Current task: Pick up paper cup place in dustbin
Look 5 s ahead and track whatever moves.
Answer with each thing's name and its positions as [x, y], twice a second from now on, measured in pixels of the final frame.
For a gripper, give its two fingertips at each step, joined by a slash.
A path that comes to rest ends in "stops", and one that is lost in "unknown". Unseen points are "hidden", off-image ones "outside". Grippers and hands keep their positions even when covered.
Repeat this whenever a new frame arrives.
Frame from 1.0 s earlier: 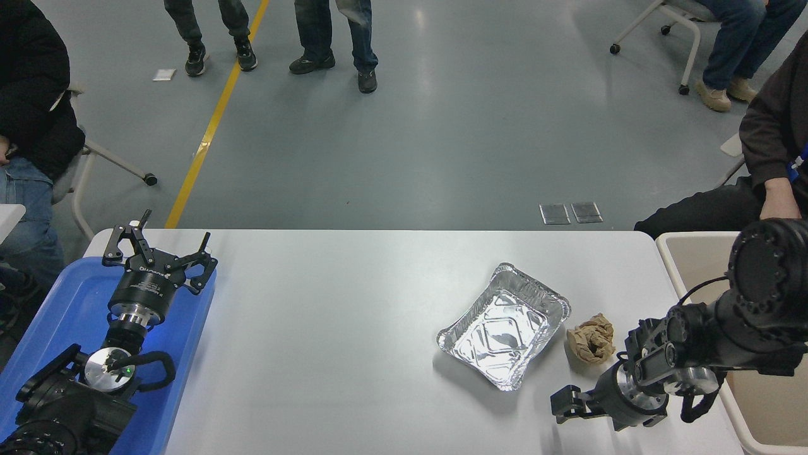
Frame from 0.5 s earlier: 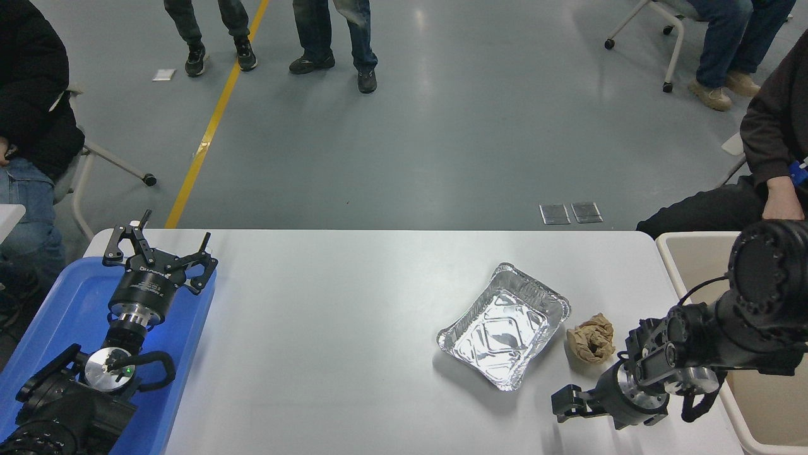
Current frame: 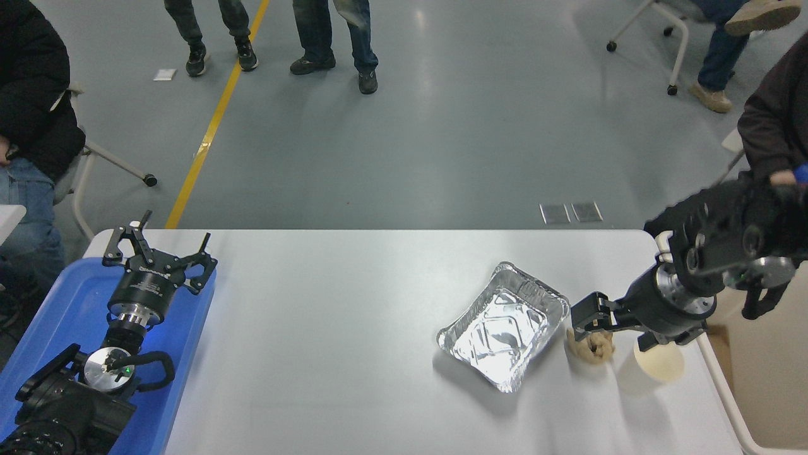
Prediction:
white paper cup: [651, 364] [651, 364] [651, 364] [651, 364] [651, 364] [652, 363] [654, 360] [667, 332] [711, 212] [761, 194] [793, 234]
robot's right gripper: [583, 344]/[642, 353] [639, 248]/[712, 255] [691, 263]/[770, 261] [682, 323]/[747, 319] [652, 347]/[709, 345] [672, 360]/[697, 359] [681, 361]/[681, 361] [694, 333]/[694, 333] [744, 215]/[744, 215] outside outside

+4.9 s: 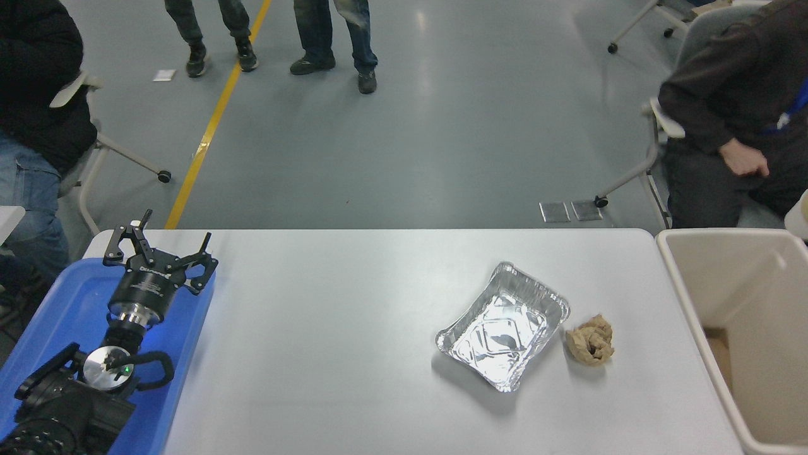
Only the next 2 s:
white paper cup: [800, 217] [763, 302] [745, 334] hidden hidden
robot's right gripper: outside [796, 305]/[796, 305] [750, 330]/outside [719, 282]/[779, 292] [620, 259]/[684, 261]

